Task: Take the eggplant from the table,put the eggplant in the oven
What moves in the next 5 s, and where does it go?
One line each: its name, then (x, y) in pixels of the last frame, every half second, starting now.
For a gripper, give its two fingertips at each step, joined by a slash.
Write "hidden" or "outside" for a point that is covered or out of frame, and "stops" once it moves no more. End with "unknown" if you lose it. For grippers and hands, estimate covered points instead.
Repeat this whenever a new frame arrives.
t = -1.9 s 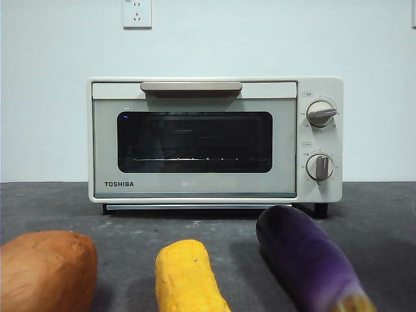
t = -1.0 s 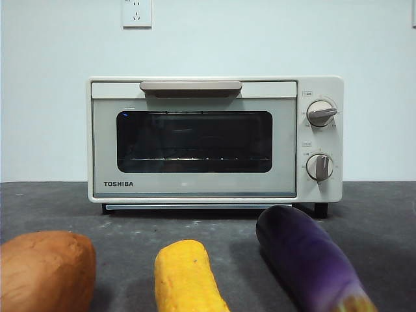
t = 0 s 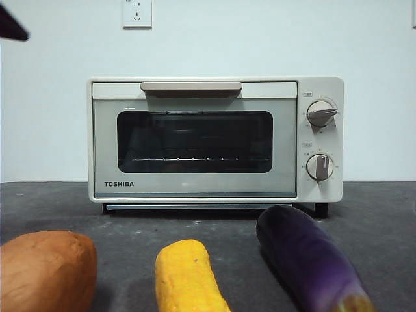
purple eggplant: (311, 264) (311, 264) (311, 264) (312, 266) (328, 255) (410, 55) hidden hidden (404, 6) (313, 57) (224, 113)
oven door with glass window: (194, 139) (194, 139) (194, 139) (194, 139) (194, 139) (194, 139) (194, 140) (192, 150) (190, 187) (188, 210) (188, 210)
left gripper: (25, 40)/(28, 35) (73, 5)/(75, 1) (78, 18)/(81, 12) (78, 18)/(81, 13) (79, 18)/(82, 12) (149, 48)/(152, 44) (183, 84)/(188, 82) (168, 108)/(174, 105) (142, 69)/(148, 66) outside outside
right gripper: outside outside (335, 115)/(397, 149) (296, 201)/(353, 210) (278, 233)/(333, 224) (372, 44)/(415, 37) outside outside outside (219, 91)/(228, 79) (199, 116)/(208, 105)

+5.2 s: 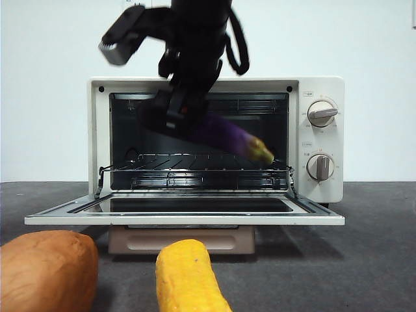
purple eggplant: (202, 130) (209, 143) (215, 148) (215, 148) (215, 148) (215, 148) (215, 148) (215, 148) (216, 146) hidden (216, 138)
oven door with glass window: (188, 210) (188, 210) (188, 210) (188, 210) (188, 210) (188, 210) (188, 210) (189, 208) (191, 193) (193, 159) (196, 139)
left gripper: outside outside outside outside (11, 164)/(18, 160) (21, 223)/(28, 218) (28, 244)/(35, 240) (47, 237)/(53, 232) (60, 218)/(64, 213) (83, 174)/(86, 169) (103, 119)/(105, 115)
right gripper: (184, 135)/(193, 123) (189, 149)/(197, 136) (179, 145)/(188, 133) outside outside outside outside outside outside outside outside

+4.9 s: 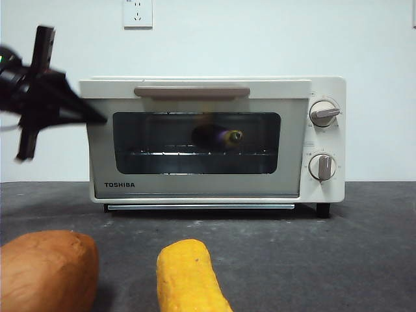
purple eggplant: (216, 137) (214, 142) (212, 144) stops
left gripper: (104, 123)/(107, 120) (98, 99)/(101, 95) (81, 31)/(85, 27) (52, 17)/(56, 12) (25, 21)/(29, 15) (10, 20)/(15, 12) outside outside outside outside outside
right gripper: outside outside outside (343, 4)/(340, 1) (338, 25)/(335, 18) (340, 22)/(337, 15) (346, 7)/(344, 1) outside outside outside outside

